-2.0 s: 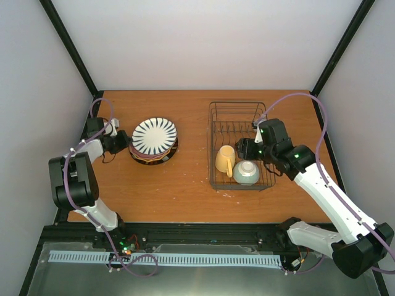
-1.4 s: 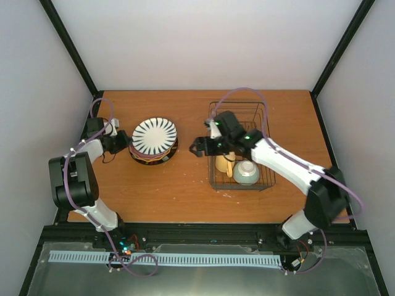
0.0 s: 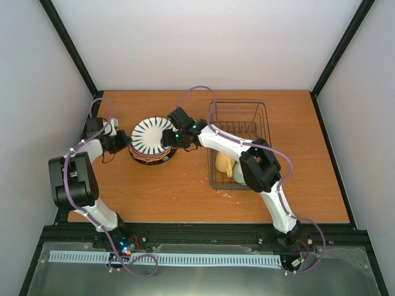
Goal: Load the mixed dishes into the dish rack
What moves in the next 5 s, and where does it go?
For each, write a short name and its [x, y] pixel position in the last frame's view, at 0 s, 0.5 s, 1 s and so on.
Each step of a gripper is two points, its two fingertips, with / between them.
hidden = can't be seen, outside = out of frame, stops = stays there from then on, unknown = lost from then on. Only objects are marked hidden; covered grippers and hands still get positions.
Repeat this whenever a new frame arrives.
robot's left gripper: [131, 140]/[131, 140] [131, 140]/[131, 140] [131, 140]/[131, 140] [131, 141]/[131, 141] [130, 142]/[134, 140] [127, 142]/[135, 138] [124, 138]/[133, 133] [130, 134]/[133, 132] [134, 132]/[135, 131] [136, 124]/[137, 123] [138, 126]/[142, 123]
robot's right gripper: [160, 143]/[173, 144] [162, 143]/[173, 143] [166, 143]/[170, 144] [169, 139]/[170, 139] [169, 139]/[170, 139] [169, 140]/[169, 140] [168, 142]/[168, 142] [167, 144]/[168, 145] [170, 144]/[171, 144] [160, 132]/[165, 136] [163, 133]/[164, 133]

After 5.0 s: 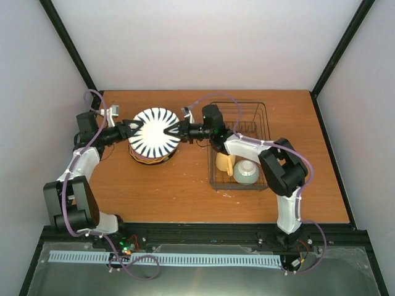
white plate with dark stripes: [155, 133] [191, 121] [225, 117] [223, 123] [220, 127] [217, 129] stops
yellow mug: [225, 160] [226, 159] [226, 158] [229, 157] [235, 155] [240, 153] stops
robot's left gripper: [137, 126]/[142, 123] [104, 112]/[124, 109] [101, 123]/[122, 117] stops
robot's right gripper: [164, 132]/[164, 133] [197, 116]/[199, 117] [233, 120]/[235, 120] [226, 123]/[228, 123] [221, 127]/[223, 127] [215, 130]/[219, 129] [211, 122]/[227, 121] [239, 133]/[247, 135] [235, 154]/[242, 158] [238, 161]/[244, 167] [240, 157]/[244, 163]

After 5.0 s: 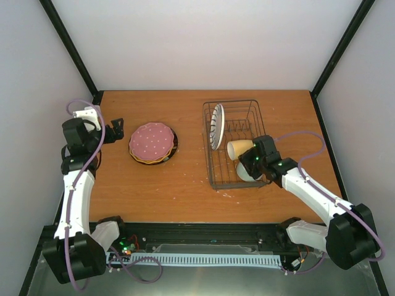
yellow mug: [240, 150] [240, 150] [240, 150] [239, 148] [236, 144] [234, 142] [231, 144] [225, 154] [224, 159] [222, 162] [222, 163]
pale green bowl: [249, 170] [249, 170] [250, 169] [250, 167] [250, 163] stops
robot's right gripper: [240, 157]/[244, 163] [239, 157]/[243, 164] [240, 157]/[244, 163] [239, 157]/[241, 160] [239, 158]/[240, 159] [243, 147]/[244, 149] [242, 154]/[244, 154] [237, 164]/[240, 163] [237, 170]/[239, 169] [235, 171]/[237, 171] [234, 173]/[236, 172]

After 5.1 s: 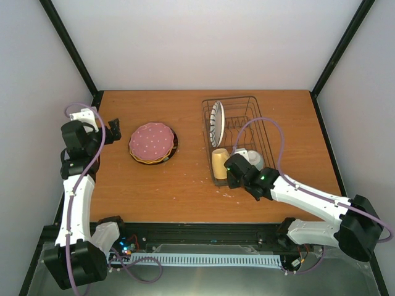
robot's left gripper: [94, 124]/[118, 120] [93, 125]/[117, 120] [93, 125]/[117, 120] [93, 125]/[117, 120] [93, 124]/[117, 120] [108, 120]/[128, 116] [122, 130]/[131, 127] [125, 138]/[132, 135] [132, 137]/[137, 135] stops
robot's right gripper: [234, 173]/[236, 173] [228, 177]/[232, 176] [225, 180]/[228, 179] [220, 183]/[227, 181] [236, 175]/[245, 175] [251, 141]/[263, 145] [259, 129]/[268, 133] [253, 129]/[261, 134] [252, 126]/[261, 130] stops

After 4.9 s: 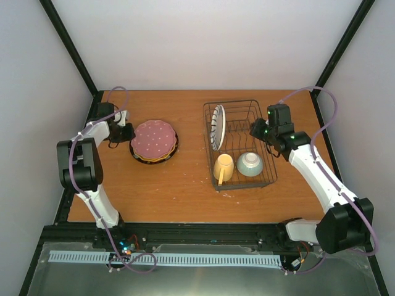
pink dotted plate: [153, 139] [155, 137] [157, 135] [156, 128] [157, 118] [156, 117] [166, 113] [219, 91] [261, 77] [247, 107] [236, 118]
robot's left gripper: [134, 136]/[135, 136] [134, 132]/[135, 131] [140, 130]/[141, 130] [137, 125]/[138, 125] [135, 108]/[136, 108] [136, 107]/[137, 107] [132, 107]/[139, 107] [98, 95]/[120, 95] [94, 102]/[117, 99] [92, 103]/[116, 100] [93, 106]/[117, 102]
robot's right gripper: [252, 125]/[261, 130] [244, 121]/[252, 124] [220, 122]/[230, 123] [189, 124]/[202, 122] [176, 128]/[189, 127] [168, 125]/[172, 125] [165, 130]/[167, 130] [187, 108]/[191, 108] [266, 95]/[270, 96] [251, 121]/[255, 121] [241, 128]/[245, 128]

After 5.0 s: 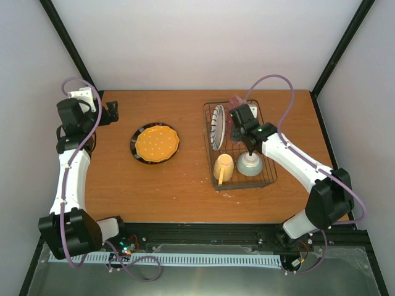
pink dotted plate: [236, 119] [232, 125] [229, 129] stops
orange dotted plate: [157, 144] [157, 144] [157, 144] [157, 144] [157, 144] [157, 144] [157, 144] [159, 145] [162, 147] [162, 139] [162, 123]
robot's left gripper: [93, 106]/[117, 102] [93, 107]/[117, 104] [93, 107]/[117, 104] [94, 108]/[117, 104] [103, 117]/[122, 113] [124, 140]/[133, 135] [132, 146]/[139, 142] [141, 149]/[145, 146] [145, 147]/[145, 147] [145, 138]/[146, 137] [142, 118]/[143, 118]
robot's right gripper: [241, 129]/[244, 129] [237, 129]/[241, 130] [234, 138]/[238, 138] [230, 139]/[240, 139] [236, 128]/[248, 129] [244, 116]/[259, 119] [243, 117]/[258, 119] [243, 116]/[258, 119] [243, 116]/[258, 119] [231, 115]/[248, 116] [194, 125]/[208, 124]

